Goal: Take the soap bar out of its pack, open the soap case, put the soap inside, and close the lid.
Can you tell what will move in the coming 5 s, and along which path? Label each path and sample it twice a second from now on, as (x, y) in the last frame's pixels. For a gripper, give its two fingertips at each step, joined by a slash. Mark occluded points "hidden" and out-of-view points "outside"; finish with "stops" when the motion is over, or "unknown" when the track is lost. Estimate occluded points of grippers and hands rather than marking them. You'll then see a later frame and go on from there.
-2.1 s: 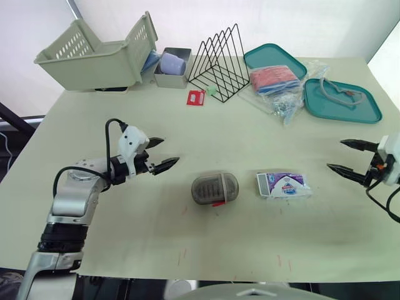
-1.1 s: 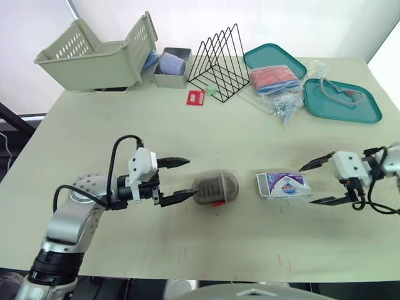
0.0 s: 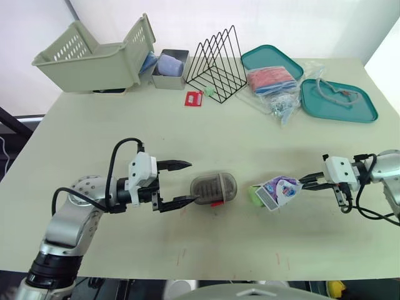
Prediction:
purple and white soap pack: (279, 192) (286, 176) (302, 170) (321, 159) (345, 146) (363, 141) (370, 135) (362, 139) stops
green soap bar: (265, 193) (270, 177) (287, 169) stops
left gripper: (193, 164)/(200, 196) (193, 165)/(201, 197) (194, 165)/(201, 196) (196, 163)/(203, 194) (197, 161)/(205, 192) (198, 159)/(206, 190) (198, 158)/(206, 189) (199, 158)/(208, 188) (200, 158)/(208, 189) (199, 166)/(206, 196) (198, 174)/(205, 204)
right gripper: (298, 181)/(300, 187) (306, 169)/(307, 176) (324, 164)/(325, 171) (342, 158)/(343, 163) (365, 151)/(365, 155) (376, 151)/(375, 154) (373, 148)/(371, 151) (360, 140)/(359, 143) (348, 122)/(350, 129) (336, 140)/(338, 158) (324, 158)/(326, 186)

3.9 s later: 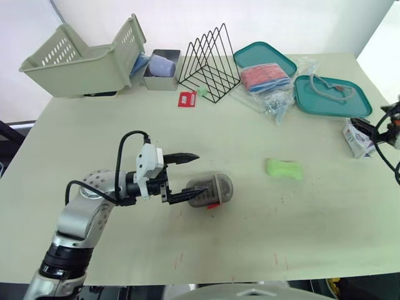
translucent gray soap case body: (206, 191) (206, 191) (206, 191) (206, 190) (206, 189) (206, 188) (212, 177) (225, 161) (228, 161) (228, 160) (226, 158)
clear soap case lid: (226, 187) (226, 187) (226, 187) (226, 187) (227, 186) (227, 185) (235, 174) (249, 158) (252, 158) (252, 157) (249, 155)
slotted gray soap tray: (211, 191) (211, 191) (211, 191) (211, 191) (211, 190) (211, 188) (217, 177) (230, 161) (233, 161) (234, 160) (231, 158)
left gripper: (200, 157)/(209, 187) (199, 165)/(207, 195) (199, 172)/(205, 202) (199, 177)/(204, 206) (200, 176)/(205, 204) (202, 175)/(205, 202) (208, 164)/(213, 192) (219, 147)/(225, 178) (223, 146)/(228, 177) (223, 145)/(229, 176) (221, 144)/(226, 174)
right gripper: (350, 119)/(352, 124) (338, 137)/(340, 152) (326, 155)/(328, 180) (318, 165)/(320, 197) (316, 164)/(318, 196) (313, 164)/(316, 195) (298, 157)/(297, 179) (271, 150)/(267, 156) (256, 156)/(256, 159) (248, 157)/(251, 159) (246, 154)/(248, 156)

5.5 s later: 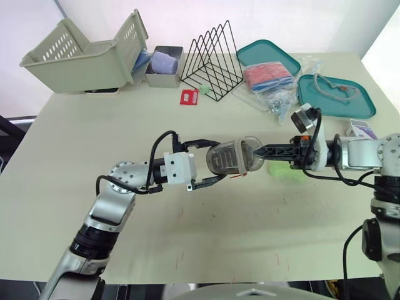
translucent gray soap case body: (226, 158) (224, 161) (223, 162) (222, 164) (222, 164) (223, 162) (223, 160) (223, 163) (224, 159) (212, 163) (206, 163)
clear soap case lid: (253, 154) (279, 149) (310, 144) (318, 141) (315, 140) (317, 141) stops
slotted gray soap tray: (233, 159) (231, 161) (229, 162) (228, 164) (228, 164) (228, 163) (228, 161) (229, 164) (242, 165) stops
left gripper: (221, 144)/(227, 175) (219, 147)/(224, 178) (218, 149)/(223, 179) (216, 151)/(222, 181) (217, 151)/(221, 180) (218, 149)/(221, 177) (220, 148)/(221, 174) (220, 151)/(217, 173) (224, 147)/(219, 168) (211, 150)/(207, 173) (205, 151)/(202, 174)
right gripper: (252, 151)/(254, 153) (277, 147)/(278, 149) (305, 142)/(306, 144) (312, 140)/(314, 142) (313, 147)/(313, 154) (317, 158)/(316, 176) (322, 170)/(318, 197) (323, 175)/(318, 205) (321, 177)/(316, 206) stops

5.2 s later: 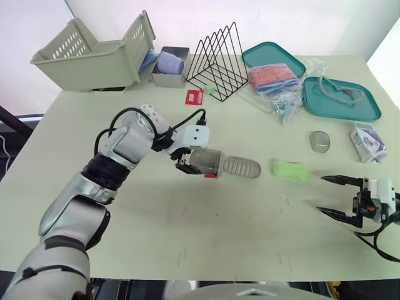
green soap bar: (288, 170) (288, 170) (289, 170) (290, 170) (291, 170) (279, 162) (268, 156) (259, 160) (250, 163) (242, 166) (242, 166)
left gripper: (204, 150)/(202, 173) (206, 144)/(204, 171) (201, 155)/(201, 184) (195, 166)/(198, 197) (189, 178)/(196, 210) (191, 176)/(198, 208) (193, 174)/(200, 205) (193, 170)/(201, 201) (193, 167)/(202, 197) (194, 162)/(202, 191) (195, 147)/(197, 176)
right gripper: (320, 178)/(316, 207) (320, 178)/(316, 208) (309, 171)/(305, 199) (297, 164)/(295, 190) (286, 157)/(284, 182) (275, 151)/(272, 172) (265, 146)/(262, 165) (261, 146)/(257, 167) (258, 145)/(253, 169) (262, 149)/(257, 174) (294, 169)/(289, 197)

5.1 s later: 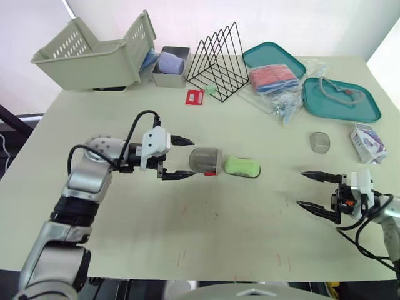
left gripper: (195, 144)/(196, 173) (198, 144)/(196, 171) (203, 148)/(200, 173) (206, 149)/(203, 174) (207, 150)/(204, 174) (206, 152)/(202, 178) (206, 152)/(204, 178) (207, 152)/(205, 178) (208, 152)/(206, 177) stops
right gripper: (301, 173)/(296, 201) (298, 176)/(292, 204) (297, 176)/(291, 204) (297, 175)/(290, 203) (286, 170)/(280, 199) (258, 156)/(256, 186) (244, 155)/(240, 181) (243, 157)/(240, 181) (245, 156)/(241, 179) (246, 153)/(243, 174) (247, 157)/(245, 178)

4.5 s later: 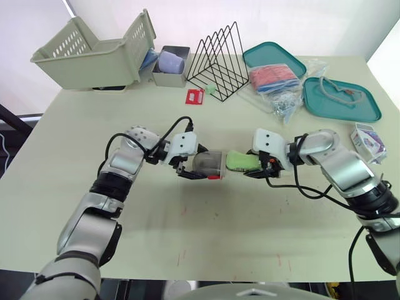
green soap bar: (244, 161) (246, 165) (248, 167) (249, 165) (249, 163) (246, 163) (244, 163) (231, 161) (230, 162) stops
translucent gray soap case body: (209, 164) (210, 163) (212, 163) (217, 163) (223, 163) (227, 162) (228, 161) (226, 161) (225, 162) stops
slotted gray soap tray: (244, 163) (246, 167) (248, 169) (249, 167) (249, 165) (246, 164) (244, 164) (231, 162) (230, 163) stops
left gripper: (209, 152)/(208, 177) (209, 151)/(208, 176) (211, 150)/(210, 176) (217, 151)/(216, 176) (223, 151)/(223, 177) (227, 149)/(227, 175) (227, 148)/(228, 174) (226, 149)/(226, 174) (224, 150)/(225, 176) stops
right gripper: (246, 153)/(243, 174) (247, 157)/(245, 178) (249, 159)/(247, 180) (250, 157)/(248, 178) (251, 155)/(249, 176) (250, 152)/(248, 177) (250, 149)/(249, 181) (260, 146)/(259, 172) (260, 150)/(259, 169) (260, 154)/(260, 166) (261, 157)/(260, 163)

